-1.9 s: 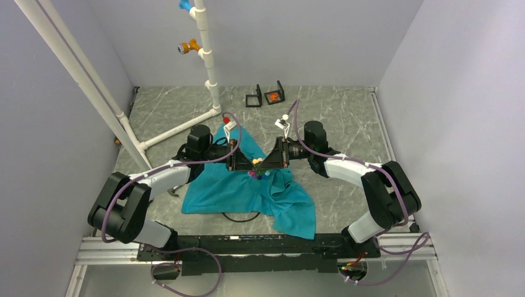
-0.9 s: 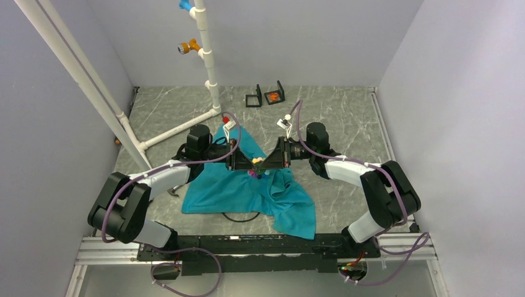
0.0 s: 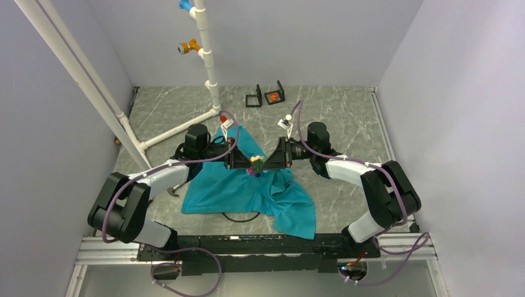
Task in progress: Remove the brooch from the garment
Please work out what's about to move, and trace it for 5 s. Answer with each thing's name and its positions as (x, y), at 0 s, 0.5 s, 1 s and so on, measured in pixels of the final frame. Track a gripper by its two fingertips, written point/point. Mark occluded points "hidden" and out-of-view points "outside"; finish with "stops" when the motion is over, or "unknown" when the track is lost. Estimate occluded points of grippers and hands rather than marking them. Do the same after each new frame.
multicolored flower brooch: (258, 166) (258, 166) (259, 165) (260, 163) (260, 160) (260, 158) hidden hidden hidden hidden (265, 133)
white pipe frame with taps: (125, 78) (125, 78) (125, 78) (125, 78) (125, 78) (125, 78) (122, 83) (120, 89) stops
robot's left gripper: (255, 166)/(255, 166) (255, 167)/(255, 167) (250, 162)/(251, 163) (256, 165)/(256, 166) (256, 165)/(256, 165) (253, 160)/(254, 161) (216, 136)/(226, 140) (180, 133)/(191, 132) (189, 138)/(200, 140) (211, 130)/(218, 144) (249, 129)/(250, 139)
robot's right gripper: (260, 167)/(261, 166) (261, 167)/(261, 167) (264, 166)/(264, 166) (264, 166)/(264, 165) (265, 166)/(265, 166) (265, 161)/(265, 160) (266, 114)/(267, 114) (258, 105)/(260, 105) (254, 101)/(255, 100) (267, 114)/(268, 113) (270, 133)/(270, 132)

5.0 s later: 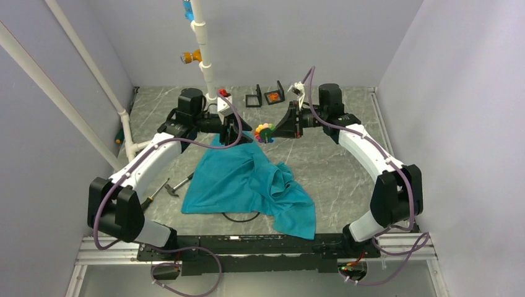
robot's left gripper: (251, 129)/(252, 140) (260, 135)/(260, 139) (263, 137)/(263, 137) (250, 104)/(250, 104) (243, 100)/(243, 100) (245, 92)/(245, 92) (242, 101)/(242, 101) (244, 101)/(244, 101) (245, 98)/(245, 98) (248, 101)/(248, 101) (249, 96)/(250, 103)
robot's right gripper: (270, 134)/(271, 133) (272, 136)/(272, 135) (274, 138)/(274, 133) (306, 118)/(316, 113) (313, 117)/(324, 113) (314, 118)/(325, 114) stops

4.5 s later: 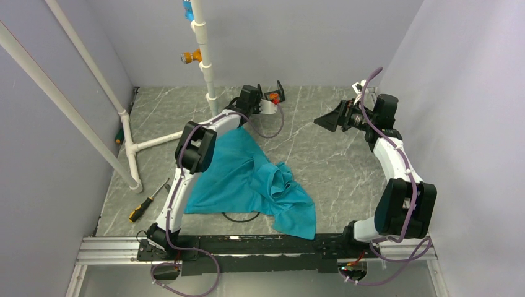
robot's left gripper: (248, 101)/(248, 101) (250, 96)/(250, 104) (251, 97)/(252, 109) (251, 97)/(251, 116) (248, 105)/(250, 125) (251, 122)/(253, 144) (258, 159)/(258, 177) (271, 181)/(271, 181) (249, 209)/(248, 212) (235, 191)/(233, 199) (238, 182)/(237, 191)
robot's right gripper: (315, 120)/(325, 118) (315, 120)/(325, 118) (315, 120)/(325, 118) (315, 120)/(325, 118) (315, 120)/(325, 118) (296, 139)/(303, 135) (283, 168)/(287, 168) (287, 170)/(287, 170) (270, 187)/(270, 187) (270, 192)/(273, 186) (282, 170)/(289, 166)

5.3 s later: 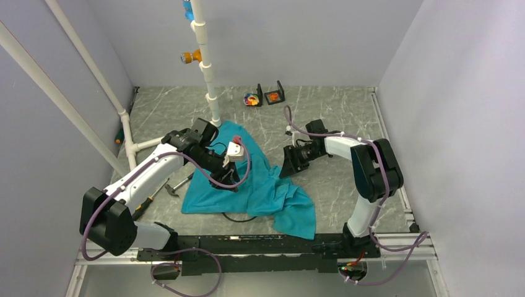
teal T-shirt: (249, 184) (255, 178) (261, 173) (264, 172) (267, 171) (270, 170) (270, 170) (273, 168) (280, 164) stops
robot's left gripper: (239, 181)/(238, 190) (240, 180)/(238, 189) (239, 177)/(238, 185) (239, 172)/(239, 181) (240, 171)/(240, 181) (275, 189)/(272, 203) (308, 211)/(301, 223) (308, 220)/(308, 221) (300, 233)/(300, 233) (304, 216)/(298, 226) (252, 153)/(254, 162)
robot's right gripper: (280, 177)/(286, 175) (288, 163)/(288, 163) (320, 126)/(320, 125) (323, 112)/(334, 102) (335, 121)/(345, 120) (325, 129)/(329, 130) (326, 131)/(326, 131) (331, 128)/(331, 128) (341, 115)/(341, 115) (334, 115)/(346, 111) (339, 114)/(345, 113)

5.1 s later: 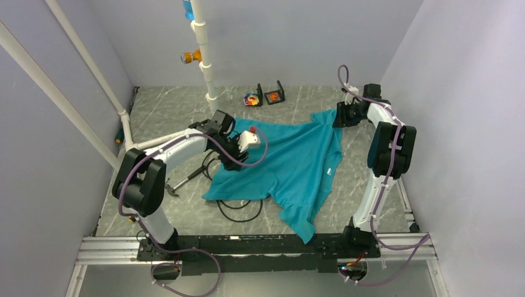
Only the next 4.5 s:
teal T-shirt: (284, 166) (285, 164) (285, 163) (285, 162) (285, 162) (285, 162) (281, 160) (279, 159) stops
robot's left gripper: (238, 159)/(240, 170) (220, 178)/(220, 180) (217, 169)/(219, 179) (230, 114)/(235, 123) (242, 118)/(246, 126) (240, 121)/(241, 122) (231, 114)/(231, 114) (224, 109)/(224, 109) (230, 94)/(237, 112) (241, 105)/(251, 125)
robot's right gripper: (333, 126)/(339, 125) (328, 129)/(333, 128) (332, 126)/(341, 123) (328, 122)/(336, 120) (326, 120)/(334, 119) (326, 122)/(334, 121) (326, 121)/(334, 120) (326, 117)/(334, 116) (325, 112)/(339, 109) (323, 113)/(339, 108)

